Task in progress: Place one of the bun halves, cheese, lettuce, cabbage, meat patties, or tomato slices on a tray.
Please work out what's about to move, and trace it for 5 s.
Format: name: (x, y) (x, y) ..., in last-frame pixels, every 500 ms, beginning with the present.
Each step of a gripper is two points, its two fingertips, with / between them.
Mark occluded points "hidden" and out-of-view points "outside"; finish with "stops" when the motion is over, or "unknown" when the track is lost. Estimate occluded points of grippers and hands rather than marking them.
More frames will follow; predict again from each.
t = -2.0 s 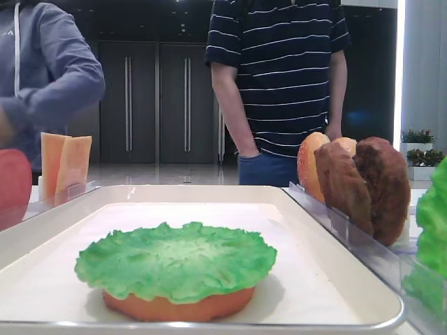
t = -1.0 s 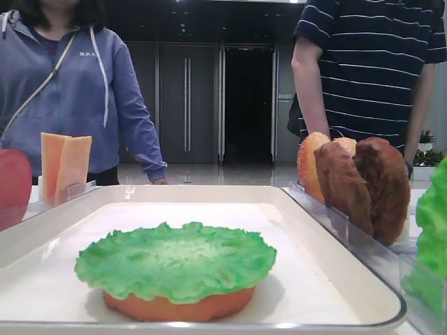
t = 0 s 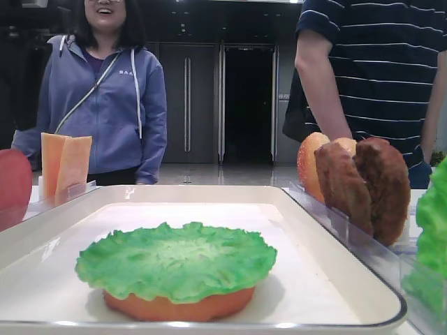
red tomato slice: (8, 193) (8, 193) (8, 193) (8, 193) (9, 194) (9, 188) (7, 172) (5, 156) (26, 151) (66, 153) (105, 156)
black robot gripper: (25, 128)/(0, 128) (41, 152)/(0, 152) (46, 167)/(0, 168) (35, 170)/(0, 171) (20, 170)/(0, 172) (7, 163)/(0, 165) (4, 144)/(0, 146) (1, 125)/(0, 128) (22, 116)/(17, 120) (61, 116)/(47, 120) (100, 116)/(78, 121)

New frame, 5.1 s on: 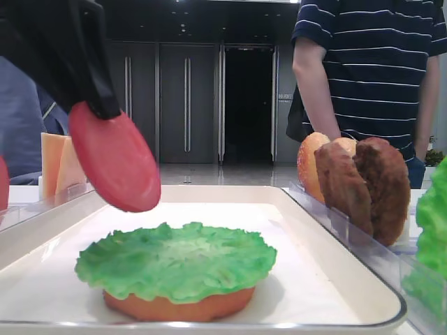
red tomato slice: (115, 156) (170, 142) (206, 170) (206, 198) (209, 202) (211, 206) (209, 207) (197, 218) (184, 239) (180, 251) (180, 251)
black robot gripper: (110, 116)/(85, 121) (159, 102)/(137, 111) (193, 129)/(172, 139) (193, 155)/(172, 166) (196, 160)/(174, 170) (198, 164)/(176, 174) (197, 164)/(174, 175) (180, 176)/(148, 191) (160, 174)/(120, 192) (135, 156)/(96, 169) (102, 138)/(67, 149)

